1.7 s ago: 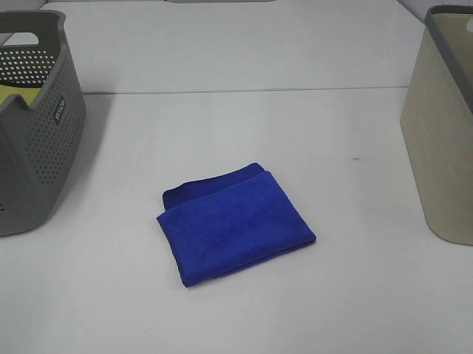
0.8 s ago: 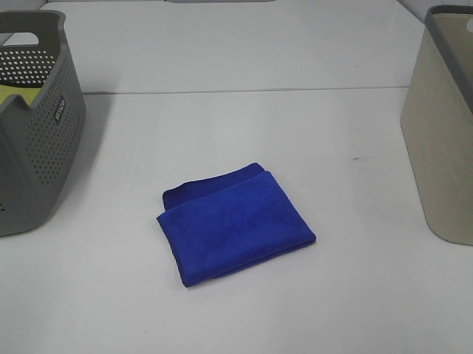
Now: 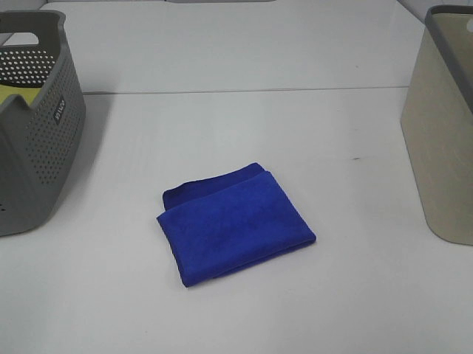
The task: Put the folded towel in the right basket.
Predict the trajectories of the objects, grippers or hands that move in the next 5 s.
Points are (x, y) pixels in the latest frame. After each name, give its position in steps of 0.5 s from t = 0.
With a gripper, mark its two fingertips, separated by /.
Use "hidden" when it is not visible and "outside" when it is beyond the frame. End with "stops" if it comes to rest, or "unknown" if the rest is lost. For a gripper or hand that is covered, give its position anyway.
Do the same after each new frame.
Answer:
black robot gripper: outside outside outside outside outside outside outside (255, 102)/(318, 103) (242, 172)/(302, 175) (249, 202)/(304, 200) (255, 211)/(306, 204)

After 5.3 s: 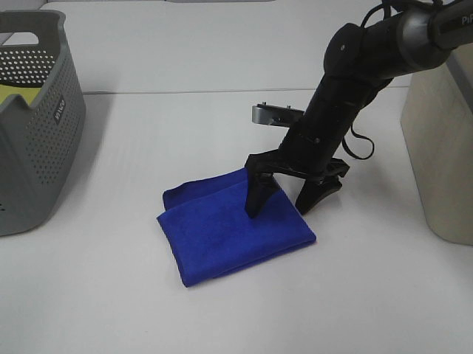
folded blue towel: (234, 224) (192, 231) (156, 236) (153, 239) (168, 236) (218, 160) (359, 58) hidden hidden hidden hidden
black robot gripper: (251, 216)/(302, 212) (206, 234)/(259, 234) (170, 250)/(221, 253) (190, 259)/(211, 257) (209, 239)/(225, 232) (241, 147)/(256, 140) outside outside outside outside outside

